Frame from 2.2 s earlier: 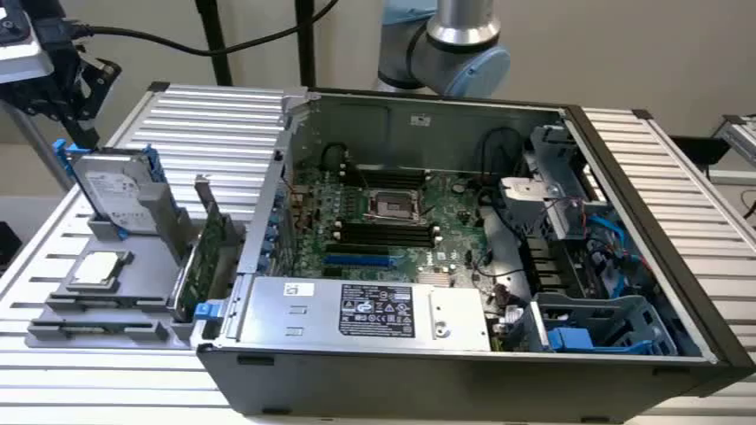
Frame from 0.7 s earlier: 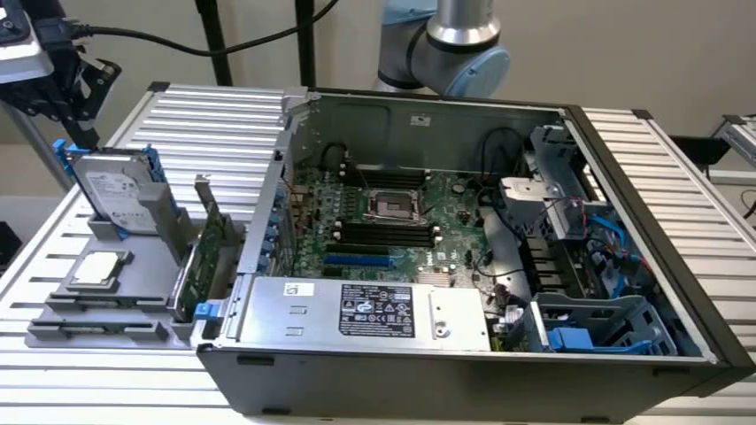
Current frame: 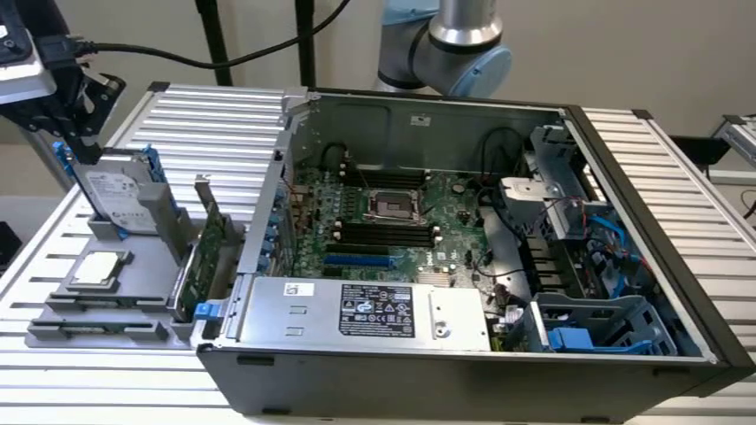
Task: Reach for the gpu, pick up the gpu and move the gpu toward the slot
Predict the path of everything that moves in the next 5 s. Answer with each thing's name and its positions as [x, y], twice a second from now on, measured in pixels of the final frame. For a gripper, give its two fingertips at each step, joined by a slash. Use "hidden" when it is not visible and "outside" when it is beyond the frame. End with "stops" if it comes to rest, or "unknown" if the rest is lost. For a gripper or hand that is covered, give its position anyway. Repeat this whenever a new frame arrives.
black two-finger gripper: [89, 163]/[97, 161] [100, 174]/[109, 172] [112, 185]/[122, 183] [128, 195]/[138, 193] [140, 203]/[149, 201] [149, 209]/[158, 208] [149, 209]/[158, 208] [149, 209]/[158, 208] [142, 208]/[164, 208] [135, 209]/[171, 209] [137, 214]/[175, 212]

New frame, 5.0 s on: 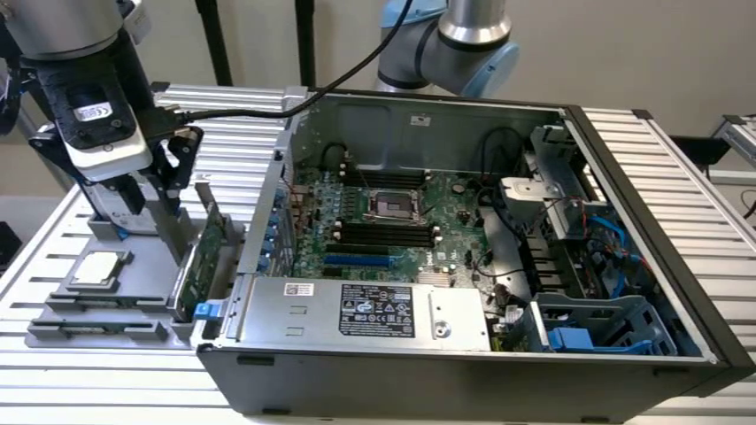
black two-finger gripper: [137, 214]/[175, 212] [141, 220]/[179, 218] [145, 225]/[182, 224] [149, 230]/[185, 229] [152, 235]/[189, 234] [156, 240]/[192, 239] [159, 246]/[195, 243] [164, 250]/[198, 247] [168, 254]/[202, 251] [171, 257]/[204, 254] [173, 259]/[207, 257]

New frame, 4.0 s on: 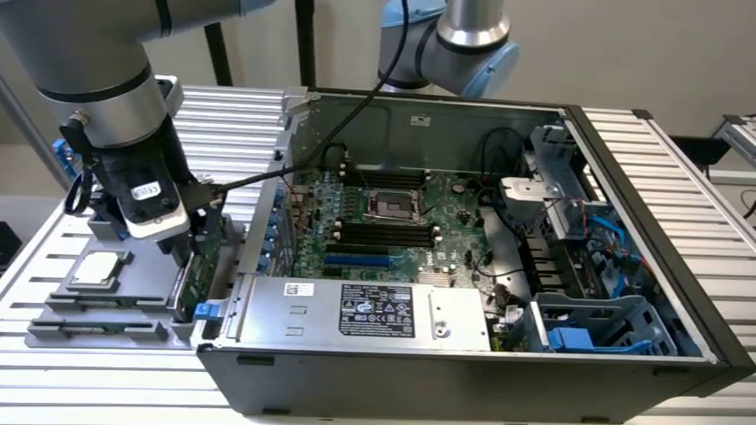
black two-finger gripper: [168, 254]/[202, 251] [171, 257]/[204, 254] [173, 259]/[207, 257] [176, 262]/[209, 260] [177, 263]/[210, 261] [177, 263]/[210, 261] [176, 263]/[209, 261] [178, 264]/[207, 261] stops

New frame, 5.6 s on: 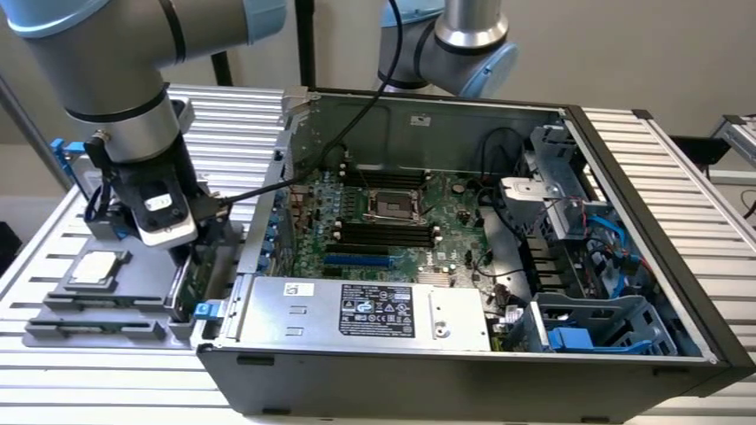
green graphics card: [196, 260] [193, 260] [190, 259] [186, 257] [182, 249] [178, 239] [174, 229] [172, 216] [175, 203] [184, 190] [196, 177]
black two-finger gripper: [182, 264]/[201, 262] [179, 262]/[199, 260] [176, 258]/[196, 256] [172, 252]/[193, 249] [168, 241]/[189, 239] [164, 229]/[185, 227] [160, 217]/[182, 216] [158, 203]/[181, 202] [160, 188]/[182, 188] [167, 172]/[190, 172] [178, 155]/[202, 156]

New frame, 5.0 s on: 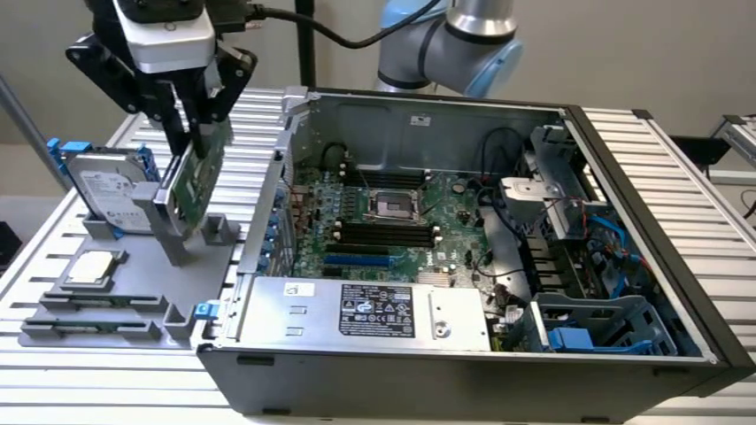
green graphics card: [196, 177] [213, 170] [231, 168] [253, 169] [276, 171] [304, 173] [332, 178] [358, 182] [382, 183] [391, 179] [398, 174]
black two-finger gripper: [178, 155]/[202, 156] [198, 143]/[222, 145] [219, 141]/[242, 144] [244, 141]/[267, 144] [273, 143]/[295, 145] [299, 146]/[322, 148] [326, 152]/[347, 154] [351, 158]/[372, 160] [374, 162]/[395, 164] [384, 159]/[404, 161] [391, 153]/[410, 155]

